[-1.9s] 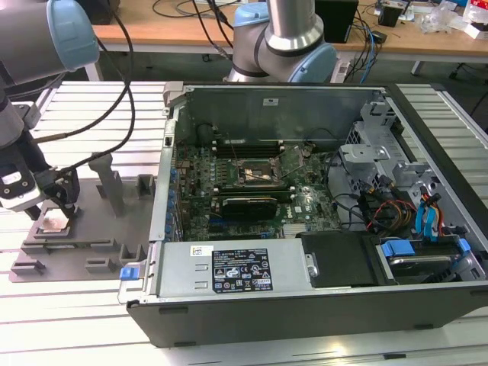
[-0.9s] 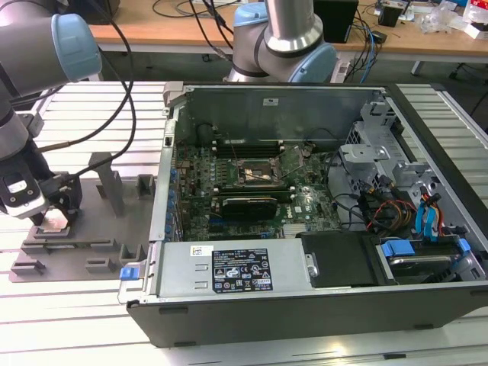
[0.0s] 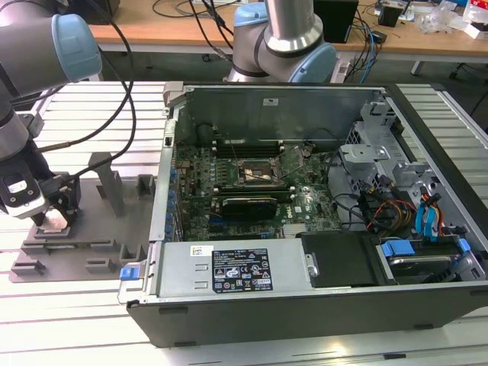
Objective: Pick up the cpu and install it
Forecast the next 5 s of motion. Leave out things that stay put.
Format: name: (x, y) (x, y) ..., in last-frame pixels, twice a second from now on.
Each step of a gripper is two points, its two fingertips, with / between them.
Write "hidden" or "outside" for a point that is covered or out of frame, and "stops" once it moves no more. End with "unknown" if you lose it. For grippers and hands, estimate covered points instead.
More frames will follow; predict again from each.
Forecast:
square silver CPU: (54, 220) (54, 220) (54, 220) (54, 220) (53, 218) (52, 217) (51, 216) (50, 214) (49, 213) stops
gripper: (71, 224)/(45, 226) (71, 224)/(45, 226) (71, 224)/(45, 226) (71, 224)/(45, 226) (70, 223)/(43, 225) (69, 221)/(42, 223) (68, 220)/(41, 222) (68, 219)/(41, 221) (67, 218)/(39, 220) stops

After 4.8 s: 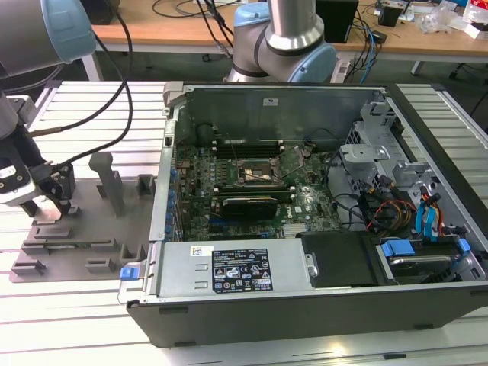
square silver CPU: (47, 210) (46, 209) (45, 208) (44, 207) (43, 205) (41, 203) (40, 201) (37, 198) (35, 195) (33, 191) (31, 189)
gripper: (65, 215)/(38, 217) (64, 214)/(37, 216) (64, 213)/(36, 215) (63, 212)/(35, 214) (62, 211)/(34, 213) (61, 209)/(32, 211) (59, 206)/(30, 208) (57, 203)/(28, 205) (54, 199)/(25, 201) (52, 196)/(22, 198) (51, 193)/(20, 195)

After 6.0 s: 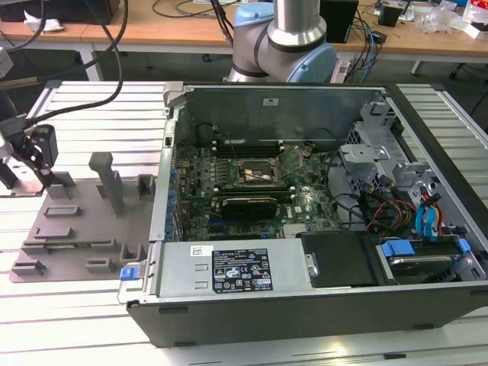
square silver CPU: (27, 184) (25, 180) (23, 176) (21, 172) (17, 168) (14, 163) (11, 159) (8, 154) (6, 149) (3, 144) (1, 140)
gripper: (47, 187)/(16, 189) (46, 184)/(14, 186) (44, 182)/(13, 184) (42, 178)/(11, 180) (39, 172)/(7, 174) (37, 168)/(4, 170) (34, 164)/(1, 165) (32, 159)/outside (30, 155)/outside (27, 151)/outside (25, 146)/outside

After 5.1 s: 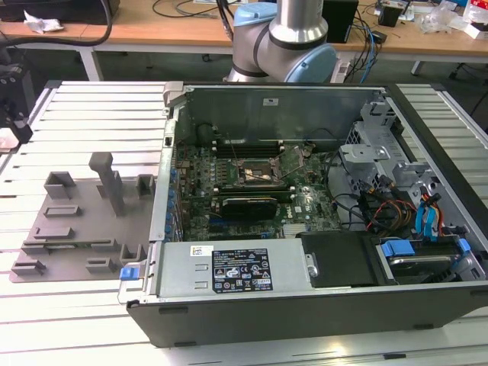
square silver CPU: (0, 139) (0, 134) (0, 128) (0, 123) (0, 118) (8, 116) (22, 116) (34, 116) (45, 116) (57, 116) (69, 116)
gripper: (24, 145)/outside (20, 139)/outside (18, 134)/outside (15, 122)/outside (16, 121)/outside (33, 121)/outside (46, 121)/(8, 124) (57, 121)/(20, 124) (68, 121)/(32, 124) (77, 121)/(41, 124) (90, 121)/(54, 124)

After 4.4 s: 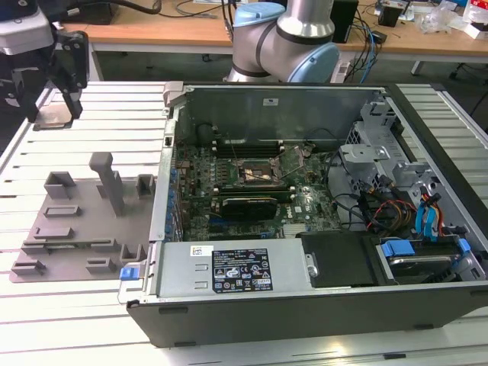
square silver CPU: (54, 116) (66, 116) (78, 116) (90, 116) (101, 116) (110, 116) (119, 116) (128, 116) (138, 116) (151, 116) (167, 115)
gripper: (76, 121)/(39, 124) (88, 121)/(52, 124) (102, 121)/(67, 124) (113, 121)/(78, 124) (126, 121)/(91, 124) (135, 121)/(100, 124) (143, 121)/(108, 124) (146, 121)/(112, 124) (155, 121)/(120, 124) (169, 121)/(135, 124) (182, 121)/(149, 124)

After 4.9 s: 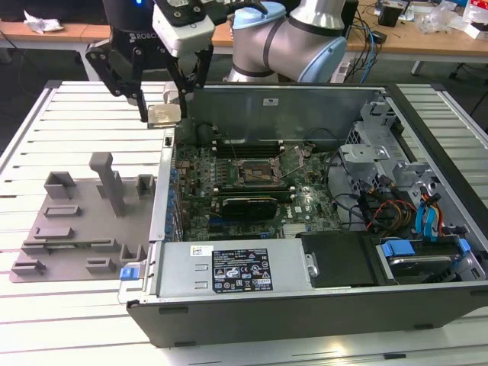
square silver CPU: (164, 115) (178, 115) (191, 115) (205, 115) (219, 115) (233, 115) (244, 115) (253, 116) (256, 121) (259, 126) (262, 131)
gripper: (180, 121)/(146, 124) (190, 122)/(157, 125) (206, 121)/(174, 124) (217, 121)/(186, 124) (235, 120)/(204, 123) (248, 120)/(218, 123) (259, 120)/(230, 123) (265, 121)/(237, 124) (269, 124)/(242, 127) (273, 130)/(246, 132) (274, 136)/(248, 139)

